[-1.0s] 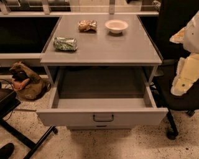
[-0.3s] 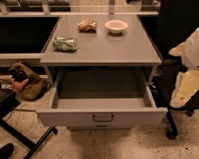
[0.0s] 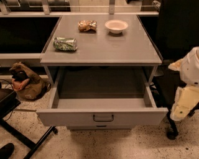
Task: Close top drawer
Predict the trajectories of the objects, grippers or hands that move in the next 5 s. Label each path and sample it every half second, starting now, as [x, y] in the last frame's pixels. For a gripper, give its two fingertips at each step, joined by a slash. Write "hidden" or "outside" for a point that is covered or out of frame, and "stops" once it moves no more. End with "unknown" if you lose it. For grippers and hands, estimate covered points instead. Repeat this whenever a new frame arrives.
gray drawer with black handle: [102, 96] [102, 96] [102, 96] [102, 96] [102, 96] [102, 96] [102, 96] [102, 94] [102, 92] stops
white gripper with yellow fingers: [169, 67]/[175, 119] [166, 84]/[174, 133] [165, 93]/[172, 140] [160, 109]/[168, 153] [159, 115]/[166, 157] [151, 118]/[160, 158] [139, 124]/[149, 158] [132, 120]/[141, 153] [127, 113]/[136, 150] [126, 110]/[135, 149] [122, 109]/[132, 144]

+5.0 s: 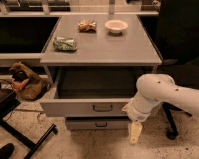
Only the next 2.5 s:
gray drawer with black handle: [102, 91] [102, 86] [101, 84] [101, 84] [101, 82] [101, 80]
white gripper with yellow fingers: [122, 109]/[132, 144] [116, 102]/[126, 135] [114, 98]/[123, 131] [113, 96]/[122, 129] [110, 93]/[119, 125] [108, 91]/[118, 122]

